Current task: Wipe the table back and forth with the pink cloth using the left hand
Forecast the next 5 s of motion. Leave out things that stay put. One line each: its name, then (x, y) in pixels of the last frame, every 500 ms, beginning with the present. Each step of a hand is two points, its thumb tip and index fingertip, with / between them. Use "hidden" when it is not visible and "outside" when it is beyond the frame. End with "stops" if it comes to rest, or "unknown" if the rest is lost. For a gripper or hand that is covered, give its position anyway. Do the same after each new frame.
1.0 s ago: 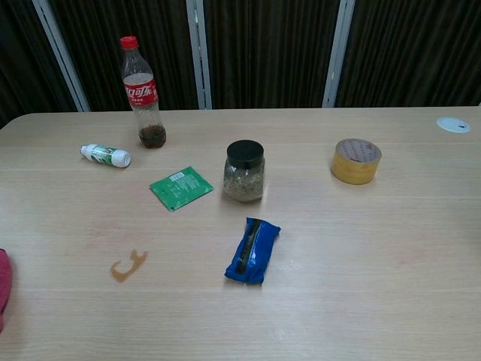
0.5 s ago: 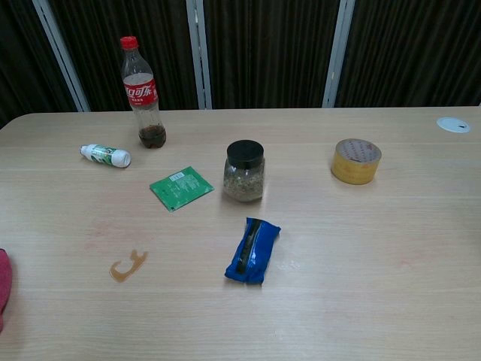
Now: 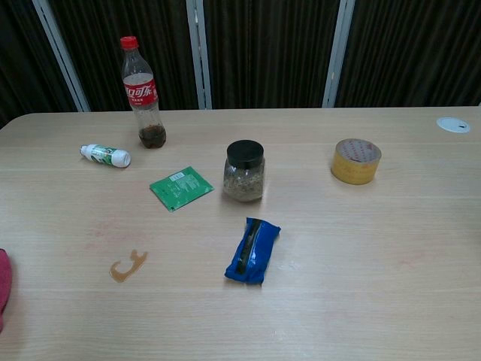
pink cloth: (3, 286) (3, 286) (3, 286) (3, 286) (6, 293) (39, 225) (100, 225) (136, 256) (147, 279) (135, 276) (74, 244)
left robot hand: outside outside outside outside outside (2, 225)/(25, 183) (73, 224)/(94, 184) (114, 262)/(134, 223) (125, 297)/(149, 254) (111, 289)/(134, 249) (45, 250)/(67, 215)

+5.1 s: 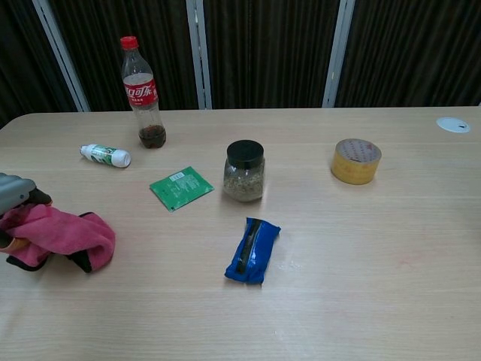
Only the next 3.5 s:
pink cloth: (60, 236) (89, 246) (147, 265) (138, 254) (78, 209) (57, 176) (67, 222) (63, 224)
left robot hand: (30, 241)/(51, 208) (67, 254)/(89, 218) (130, 275)/(152, 235) (118, 259)/(140, 222) (55, 210)/(73, 175) (33, 171)/(49, 128) (41, 188)/(68, 119) (18, 175)/(43, 96)

